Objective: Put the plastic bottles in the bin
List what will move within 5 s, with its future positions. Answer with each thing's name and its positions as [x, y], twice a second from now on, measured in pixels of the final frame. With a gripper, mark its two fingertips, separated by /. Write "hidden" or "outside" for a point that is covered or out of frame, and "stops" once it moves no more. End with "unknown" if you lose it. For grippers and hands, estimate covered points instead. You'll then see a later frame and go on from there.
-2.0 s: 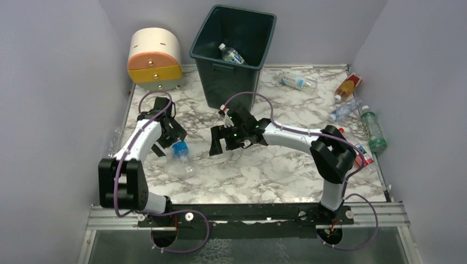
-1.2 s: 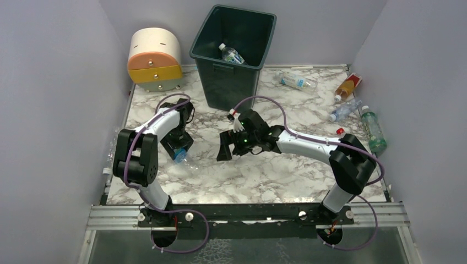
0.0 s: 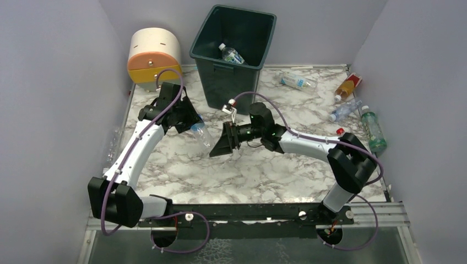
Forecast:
clear bottle with bright blue label: [201, 134] [205, 128] [209, 128] [209, 127] [210, 89] [236, 32] [243, 49] [249, 62] stops
left gripper: [187, 132]/[201, 122] [199, 125]/[208, 117] [204, 125]/[213, 119] [199, 123]/[215, 114] [189, 98]/[196, 91] [188, 113]/[195, 105] [187, 116]/[194, 109] [179, 119]/[189, 112] [155, 123]/[169, 116] [130, 133]/[144, 128] [102, 119]/[142, 122]
right gripper: [209, 156]/[218, 140] [208, 153]/[216, 138] [206, 147]/[214, 134] [206, 145]/[215, 133] [206, 121]/[216, 108] [222, 59]/[231, 48] [228, 55]/[234, 39] [243, 53]/[241, 33] [269, 64]/[252, 44] [269, 101]/[250, 88] [274, 111]/[252, 99]

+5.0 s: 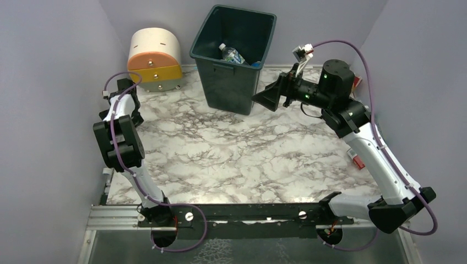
clear unlabelled bottle: [112, 149] [112, 151] hidden [167, 146] [171, 145] [171, 144] [181, 134] [206, 122] [228, 115] [241, 114] [242, 114]
left gripper: [102, 118]/[142, 121] [97, 130]/[134, 131] [105, 132]/[142, 132] [149, 143]/[173, 134] [152, 142]/[176, 134] [156, 140]/[176, 133] [167, 128]/[185, 120] [198, 114]/[212, 105] [227, 114]/[238, 106] [244, 116]/[254, 109] [245, 115]/[255, 108]
right gripper: [274, 111]/[252, 98] [277, 120]/[254, 107] [276, 122]/[253, 109] [278, 123]/[255, 110] [277, 125]/[254, 113] [277, 128]/[254, 117] [272, 143]/[251, 138] [266, 147]/[245, 143] [248, 139]/[248, 128] [239, 132]/[248, 120] [238, 131]/[247, 120]

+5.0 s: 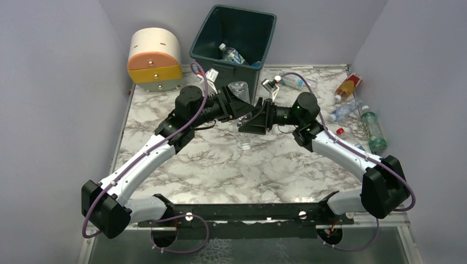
clear unlabelled bottle: [242, 114] [242, 114] [240, 110] [237, 57] [246, 34] [260, 21] [241, 40] [247, 55] stops
bottle with white and light blue label: [297, 82] [297, 82] [297, 82] [297, 82] [297, 82] [297, 82] [297, 82] [297, 82] [297, 82] [297, 82] [274, 96]
left gripper: [245, 115]/[255, 108] [246, 115]/[257, 107] [239, 105]/[250, 93] [213, 113]/[226, 90] [207, 121]/[220, 98] [207, 128]/[219, 106] [219, 128]/[230, 111] [251, 133]/[261, 126] [254, 146]/[264, 139] [248, 154]/[259, 148] [246, 156]/[258, 150]
right gripper: [238, 131]/[247, 120] [237, 131]/[247, 120] [236, 128]/[245, 117] [229, 75]/[239, 66] [236, 48]/[247, 41] [248, 31]/[260, 26] [263, 49]/[253, 33] [289, 56]/[281, 41] [298, 78]/[312, 84] [293, 64]/[306, 73] [285, 76]/[302, 85]

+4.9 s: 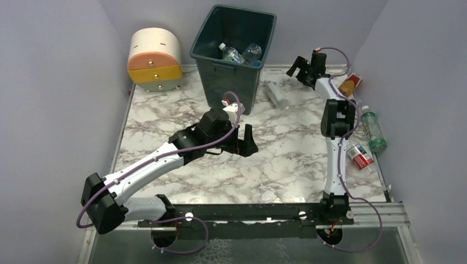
bottle with white and light blue label: [276, 95] [264, 101] [260, 105] [258, 106] [257, 107] [272, 85] [285, 65] [277, 80] [271, 99] [261, 110] [260, 110]
left gripper: [247, 156]/[258, 150] [246, 157]/[257, 150] [245, 158]/[257, 150] [244, 158]/[256, 151] [244, 158]/[256, 151] [242, 158]/[254, 151] [240, 159]/[252, 150] [239, 158]/[250, 144] [259, 146]/[247, 130] [267, 142]/[254, 127] [269, 140]/[255, 126]
right gripper: [287, 74]/[304, 83] [269, 91]/[287, 98] [259, 99]/[277, 105] [254, 101]/[271, 108] [252, 104]/[267, 110] [266, 83]/[280, 93] [278, 64]/[292, 77] [271, 80]/[289, 91] [266, 100]/[286, 109] [258, 112]/[278, 118] [257, 113]/[277, 120]

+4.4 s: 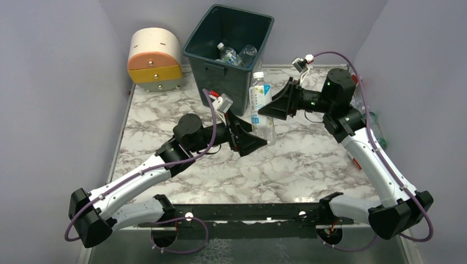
bottle with white and light blue label: [261, 110] [260, 110] [259, 110] [257, 105] [254, 87] [240, 41] [230, 19] [229, 23] [237, 45] [232, 50] [228, 54]
left gripper: [267, 142]/[254, 127] [268, 140]/[255, 126] [270, 138]/[257, 125] [270, 132]/[257, 121] [267, 115]/[255, 105] [256, 65]/[245, 56] [246, 40]/[235, 32] [241, 32]/[229, 24] [240, 38]/[226, 27] [234, 60]/[221, 51] [229, 82]/[216, 74]
right gripper: [258, 112]/[278, 118] [257, 113]/[277, 120] [256, 114]/[276, 121] [260, 109]/[281, 120] [274, 94]/[296, 114] [272, 100]/[292, 118] [270, 106]/[289, 122] [269, 110]/[287, 125] [276, 111]/[295, 126] [302, 114]/[320, 129] [328, 117]/[345, 132]

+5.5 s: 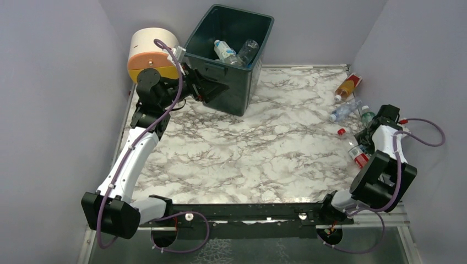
bottle with red cap and red label: [357, 153] [355, 153] [297, 131] [308, 124] [313, 123] [309, 126] [306, 124] [300, 114] [284, 98] [270, 105] [255, 112]
left gripper: [228, 87]/[215, 79] [228, 87]/[215, 79] [231, 87]/[219, 79] [236, 91]/[224, 83] [244, 96]/[231, 87] [251, 100]/[237, 91] [249, 101]/[236, 92] [251, 104]/[238, 95] [253, 107]/[240, 98] stops
right gripper: [356, 137]/[369, 150] [354, 137]/[367, 151] [314, 140]/[333, 158] [308, 116]/[329, 129] [305, 109]/[327, 118] [303, 120]/[325, 127] [299, 121]/[317, 127] [293, 112]/[309, 118] [279, 97]/[292, 104] [265, 106]/[276, 107] [251, 116]/[261, 110]

